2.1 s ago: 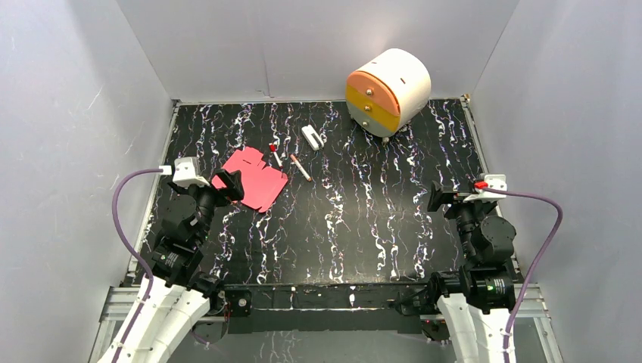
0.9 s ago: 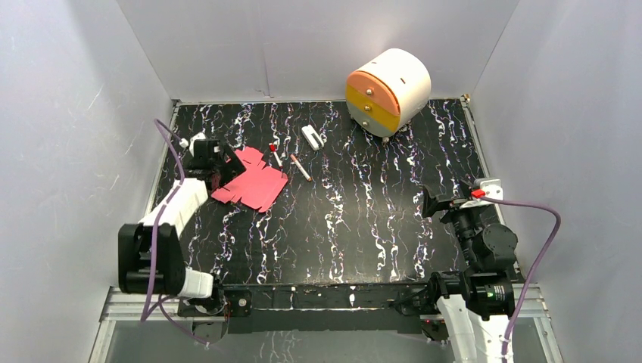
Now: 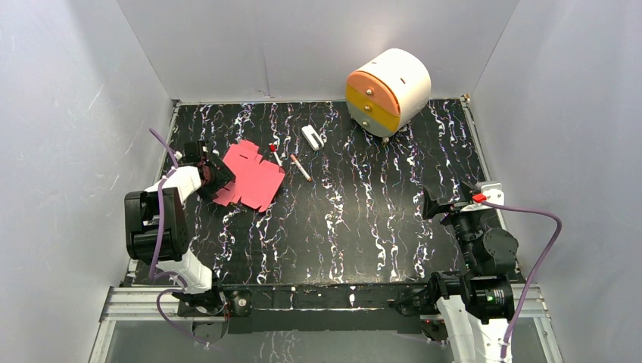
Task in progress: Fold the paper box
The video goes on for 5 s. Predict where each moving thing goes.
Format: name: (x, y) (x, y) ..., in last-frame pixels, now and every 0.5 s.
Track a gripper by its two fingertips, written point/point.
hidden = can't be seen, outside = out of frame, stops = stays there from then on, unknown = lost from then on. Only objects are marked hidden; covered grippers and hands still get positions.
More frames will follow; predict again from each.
flat pink paper box: (249, 178) (248, 184) (246, 190) (246, 193) (249, 194) (270, 206) (296, 223) (297, 222) (297, 222) (301, 221) (309, 222)
robot's left gripper: (218, 195)/(233, 181) (234, 202)/(255, 193) (234, 212)/(258, 204) (231, 183)/(256, 174) (248, 186)/(272, 179) (275, 197)/(299, 197) (296, 215)/(320, 222) (255, 219)/(281, 210) (251, 241)/(267, 229) (265, 234)/(270, 229) (277, 227)/(278, 226)
robot's right gripper: (426, 185)/(460, 180) (425, 185)/(459, 180) (421, 185)/(454, 180) (421, 186)/(454, 180) (421, 186)/(454, 180) (421, 186)/(454, 180) (412, 187)/(443, 179) (387, 189)/(409, 180) (354, 196)/(368, 189) (331, 194)/(342, 190) (329, 189)/(338, 187)

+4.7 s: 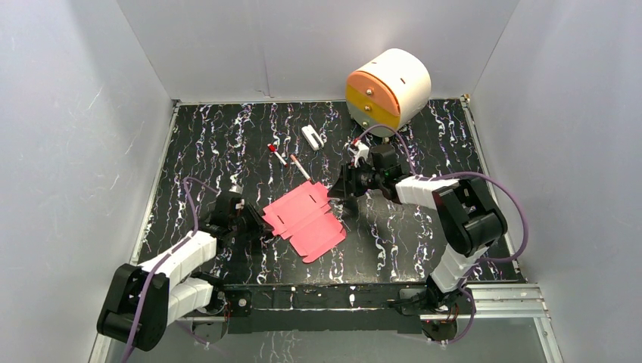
flat pink paper box: (305, 221) (312, 224) (318, 227) (320, 227) (324, 224) (332, 228) (336, 234) stops
robot's left gripper: (271, 229)/(273, 227) (281, 225)/(282, 225) (285, 224)/(286, 223) (286, 224)/(287, 224) (288, 220)/(289, 220) (284, 218)/(290, 214) (289, 208)/(299, 202) (301, 209)/(308, 205) (306, 206)/(310, 205) (307, 207)/(310, 207) (312, 202)/(316, 203)
robot's right gripper: (328, 193)/(338, 190) (331, 191)/(339, 189) (343, 200)/(351, 199) (344, 200)/(348, 200) (353, 201)/(353, 201) (363, 209)/(363, 209) (366, 209)/(366, 209) (366, 210)/(366, 210) stops

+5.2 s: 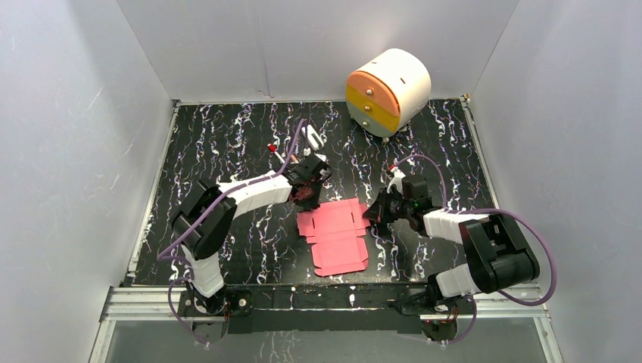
flat pink paper box: (336, 237) (331, 239) (324, 242) (318, 246) (314, 245) (311, 244) (317, 240) (326, 235) stops
robot's left gripper: (310, 205)/(314, 205) (308, 206)/(309, 207) (306, 206)/(307, 207) (304, 207)/(305, 207) (302, 207)/(303, 207) (300, 206)/(302, 206) (298, 206)/(299, 206) (297, 202)/(302, 202) (279, 198)/(297, 195) (279, 220)/(297, 215) (290, 225)/(296, 223)
robot's right gripper: (364, 214)/(364, 214) (361, 198)/(367, 198) (355, 202)/(362, 202) (348, 214)/(355, 216) (345, 216)/(347, 217) (336, 206)/(338, 207) (333, 204)/(334, 204) (334, 197)/(338, 196) (334, 190)/(346, 187) (329, 213)/(340, 210) (327, 216)/(336, 213)

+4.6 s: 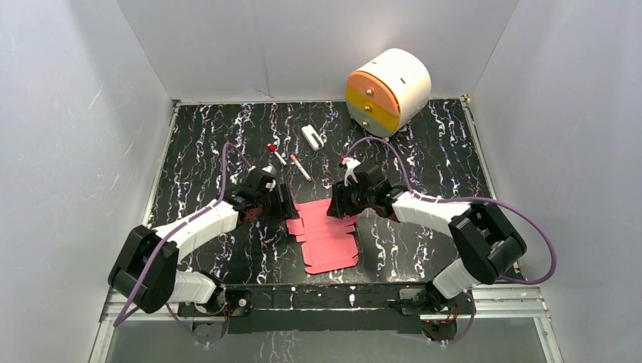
robot's left gripper: (281, 221)/(298, 216) (291, 224)/(296, 222) (300, 213)/(306, 211) (301, 214)/(310, 211) (281, 222)/(290, 217) (293, 219)/(301, 214) (303, 219)/(311, 214) (310, 221)/(319, 217) (295, 214)/(305, 209) (285, 240)/(297, 233) (293, 239)/(303, 233)
robot's right gripper: (327, 212)/(338, 209) (327, 217)/(337, 214) (325, 216)/(333, 214) (325, 216)/(333, 214) (325, 215)/(333, 214) (325, 215)/(333, 214) (324, 215)/(332, 213) (324, 214)/(332, 213) (325, 214)/(333, 212) (328, 205)/(339, 202) (347, 225)/(360, 224)

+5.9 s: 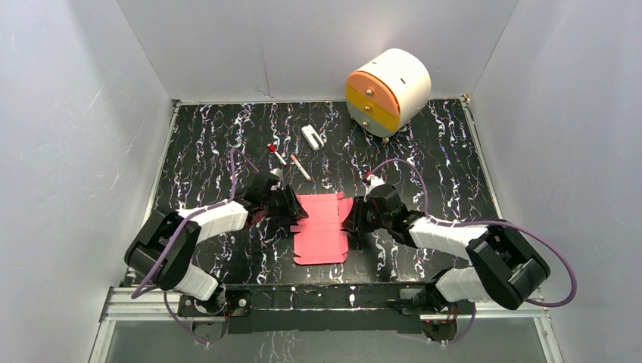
robot's left gripper: (299, 220)/(308, 215) (299, 220)/(308, 216) (292, 218)/(305, 213) (284, 230)/(299, 224) (288, 230)/(303, 223) (289, 229)/(302, 222) (290, 229)/(295, 226) (298, 225)/(304, 223) (296, 225)/(304, 223) (279, 209)/(289, 205) (287, 208)/(297, 205)
robot's right gripper: (342, 224)/(348, 223) (335, 221)/(339, 221) (340, 220)/(346, 219) (340, 222)/(346, 221) (339, 221)/(340, 221) (341, 222)/(341, 222) (341, 222)/(341, 222) (339, 220)/(339, 220) (340, 220)/(340, 220) (344, 219)/(346, 219) (338, 205)/(351, 202)

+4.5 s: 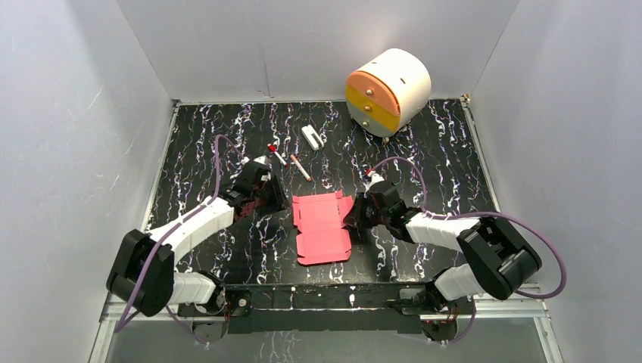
flat pink paper box: (322, 228) (322, 228) (323, 228) (320, 227) (315, 228) (310, 229) (306, 230) (311, 230) (316, 230) (317, 223) (318, 215)
robot's left gripper: (279, 209)/(289, 206) (287, 208)/(297, 205) (290, 205)/(296, 205) (294, 197)/(296, 197) (294, 197)/(296, 197) (295, 195)/(297, 196) (295, 195)/(297, 196) (295, 198)/(297, 199) (296, 198)/(298, 198) (297, 197)/(298, 197) (292, 194)/(301, 194)
robot's right gripper: (344, 219)/(346, 219) (338, 205)/(351, 202) (333, 195)/(347, 188) (328, 191)/(340, 184) (326, 196)/(337, 189) (325, 196)/(336, 189) (325, 199)/(325, 199) (324, 199)/(326, 197) (325, 201)/(330, 197) (326, 202)/(327, 202) (332, 193)/(332, 193)

